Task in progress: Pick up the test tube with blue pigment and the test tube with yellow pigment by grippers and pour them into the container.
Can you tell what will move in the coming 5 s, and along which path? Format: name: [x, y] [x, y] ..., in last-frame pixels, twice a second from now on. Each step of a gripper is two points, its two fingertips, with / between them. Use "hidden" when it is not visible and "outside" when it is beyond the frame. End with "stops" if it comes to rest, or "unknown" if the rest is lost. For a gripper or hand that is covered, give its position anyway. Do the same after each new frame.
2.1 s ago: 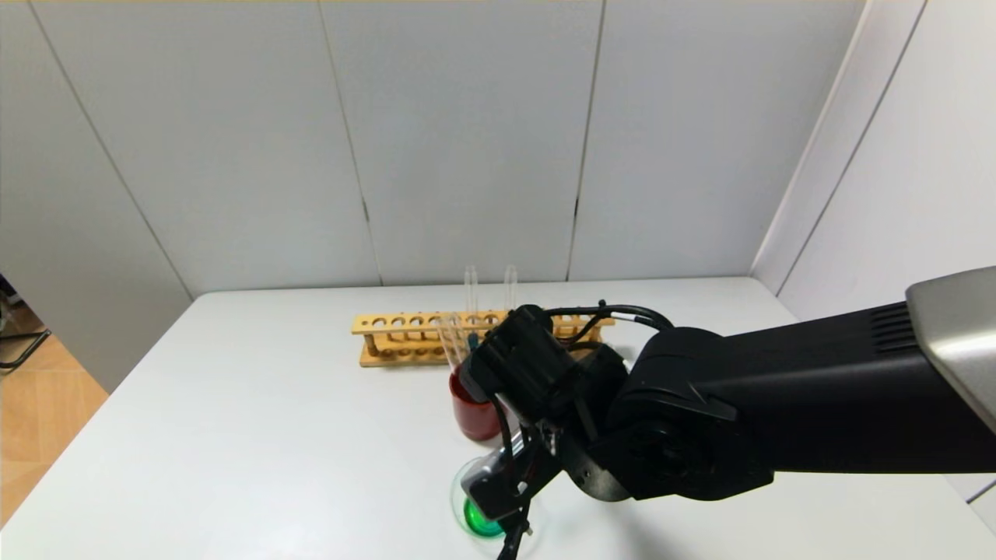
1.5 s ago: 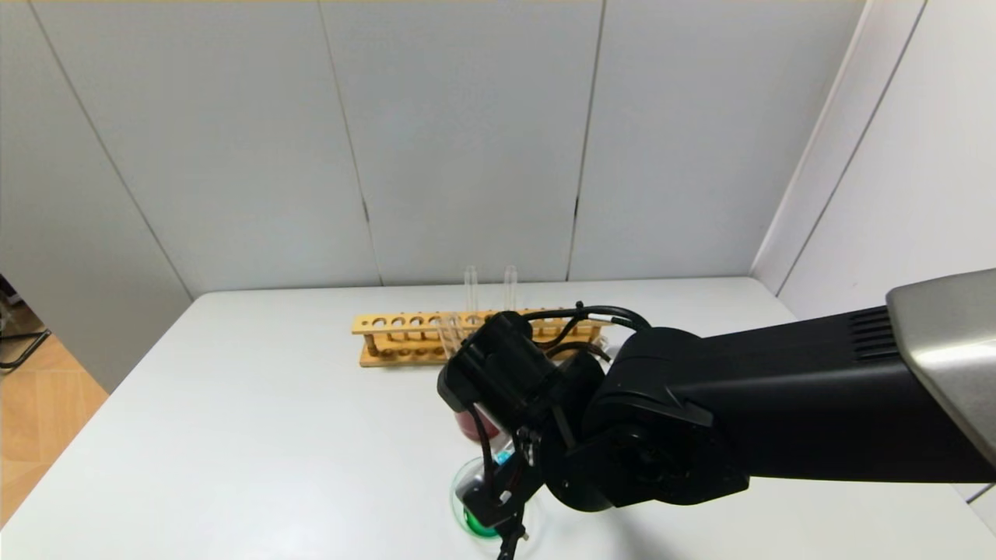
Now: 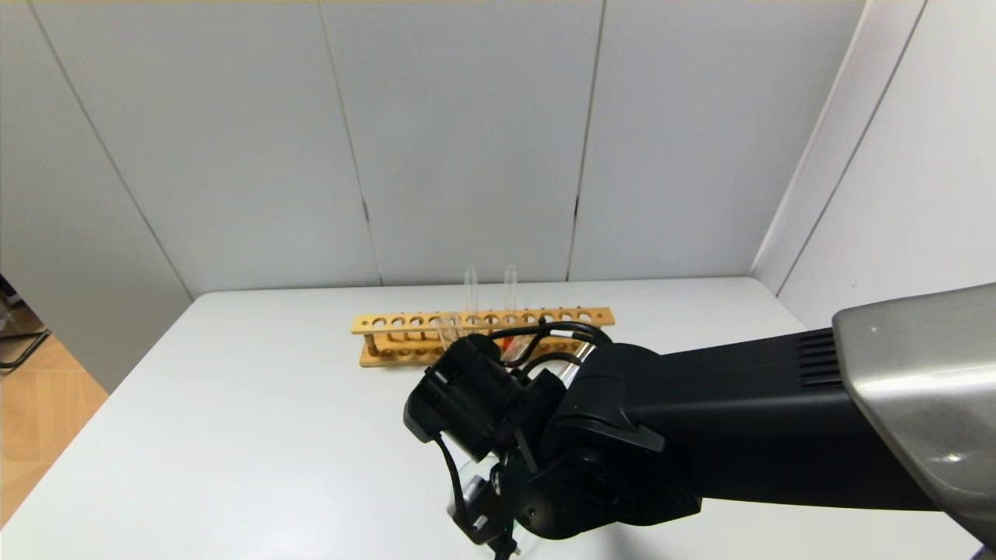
glass test tube with blue pigment: [526, 412] [522, 414] [504, 412] [486, 384] [495, 334] [499, 299] [475, 338] [475, 347] [476, 334] [472, 345] [473, 348]
robot's right gripper: [537, 410]/[527, 399] [534, 411]/[523, 400] [516, 412]/[509, 400] [453, 408]/[458, 392] [488, 283]/[501, 277] [486, 286]/[499, 284] [457, 331]/[470, 327] [463, 338]/[475, 333] [464, 314]/[477, 310] [458, 325]/[470, 321] [461, 327]/[472, 323]

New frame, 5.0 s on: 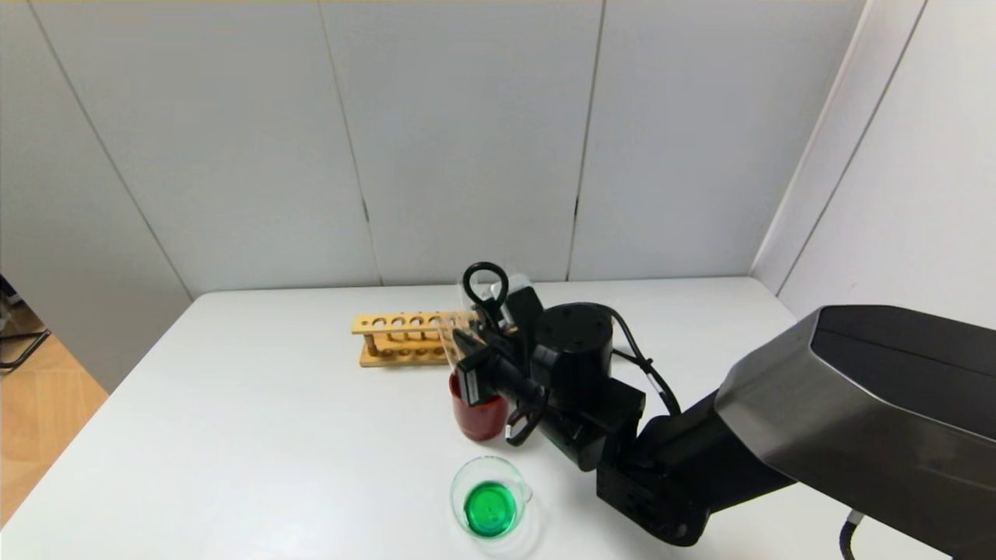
glass test tube with blue pigment: [473, 348] [469, 369] [464, 379] [461, 386] stops
robot's right gripper: [461, 327]/[472, 323] [459, 342]/[470, 337] [457, 351]/[467, 346] [444, 362]/[476, 342] [433, 326]/[502, 291] [593, 146]/[686, 118] [938, 72]/outside outside outside outside outside

